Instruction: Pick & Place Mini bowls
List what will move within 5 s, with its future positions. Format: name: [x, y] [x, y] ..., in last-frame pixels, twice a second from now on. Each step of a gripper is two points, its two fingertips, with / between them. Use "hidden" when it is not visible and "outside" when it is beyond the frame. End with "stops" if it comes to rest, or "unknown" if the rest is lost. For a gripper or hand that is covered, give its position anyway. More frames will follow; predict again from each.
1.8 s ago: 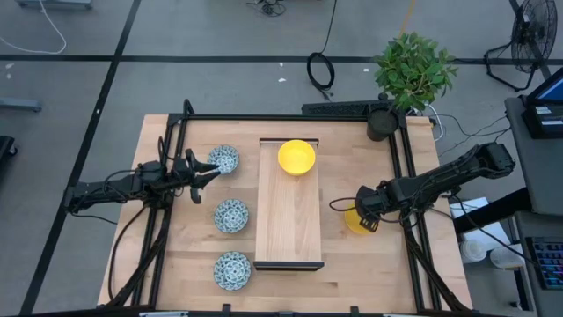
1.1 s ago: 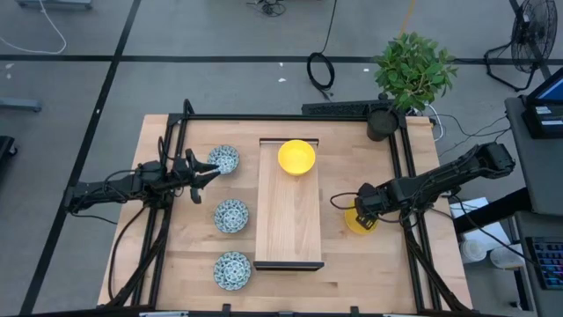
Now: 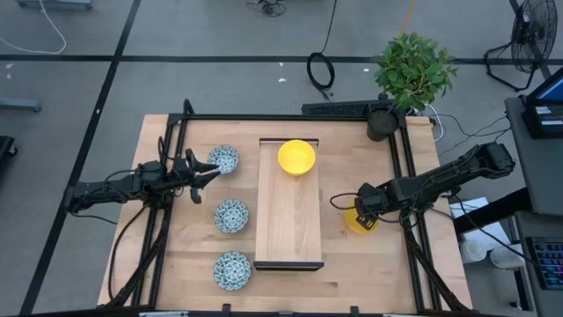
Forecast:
yellow bowl: [361, 219] [361, 219] [360, 219] [359, 218] [357, 208] [352, 201] [345, 199] [339, 197] [334, 194] [333, 190] [332, 183]
robot's right gripper: [367, 211]/[372, 205] [368, 209]/[370, 206] [368, 206]/[368, 206] [364, 205]/[364, 205] [361, 194]/[361, 194] [358, 182]/[358, 182] [349, 182]/[349, 182] [341, 179]/[341, 179] [335, 174]/[335, 174] [336, 167]/[336, 167] [337, 162]/[337, 162]

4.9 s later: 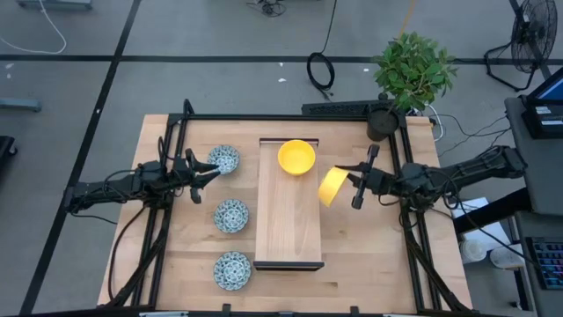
yellow bowl: [333, 186] [331, 172] [324, 167] [325, 158] [322, 168] [320, 178] [300, 156] [286, 139] [297, 146] [299, 151] [299, 153]
robot's right gripper: [337, 164]/[337, 164] [338, 151]/[338, 151] [329, 144]/[329, 144] [329, 136]/[329, 136] [326, 150]/[326, 150] [319, 155]/[319, 155] [304, 133]/[304, 133] [286, 124]/[286, 124] [301, 137]/[301, 137] [303, 138]/[303, 137] [299, 137]/[302, 133]

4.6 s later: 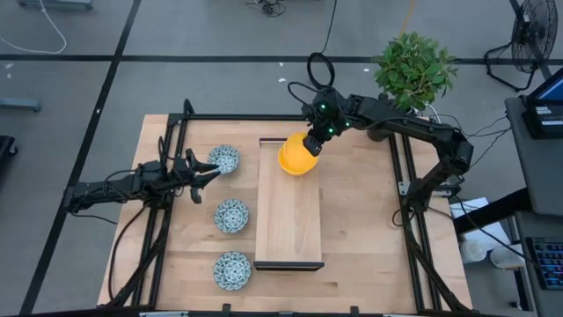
robot's left gripper: [219, 167]/[220, 172] [219, 167]/[220, 172] [219, 167]/[220, 172] [219, 167]/[220, 172] [219, 166]/[220, 172] [219, 166]/[220, 172] [219, 166]/[220, 172] [216, 162]/[217, 168] [210, 150]/[213, 154] [201, 152]/[210, 156] [200, 152]/[212, 156]
robot's right gripper: [303, 138]/[304, 137] [297, 134]/[300, 129] [286, 143]/[287, 136] [320, 157]/[320, 149] [359, 167]/[360, 159] [356, 177]/[357, 169] [352, 181]/[353, 174] stops

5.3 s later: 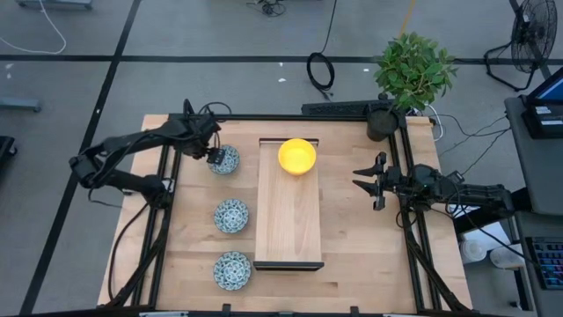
blue patterned bowl: [223, 159] [223, 159] [223, 159] [223, 159] [222, 158] [221, 157] [230, 160] [248, 177] [272, 195] [283, 214] [286, 221]
robot's left gripper: [201, 154]/[213, 159] [208, 155]/[220, 159] [206, 154]/[217, 160] [211, 156]/[213, 157] [213, 156]/[213, 157] [211, 150]/[211, 150] [221, 148]/[221, 148] [248, 161]/[248, 161] [278, 175]/[278, 175] [285, 196]/[285, 197] [286, 204]/[286, 208]

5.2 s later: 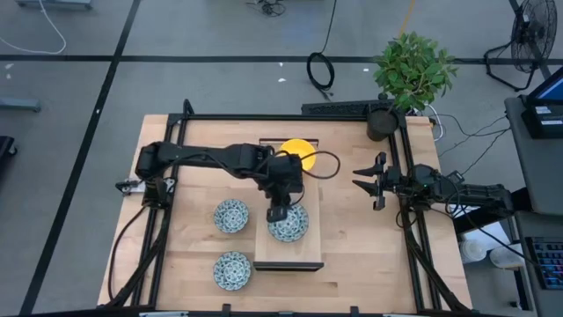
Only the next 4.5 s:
robot's left gripper: [291, 202]/[291, 207] [273, 190]/[273, 196] [223, 184]/[230, 198] [214, 190]/[221, 200] [217, 196]/[224, 206] [221, 201]/[227, 210] [221, 202]/[227, 211] [223, 200]/[229, 210] stops

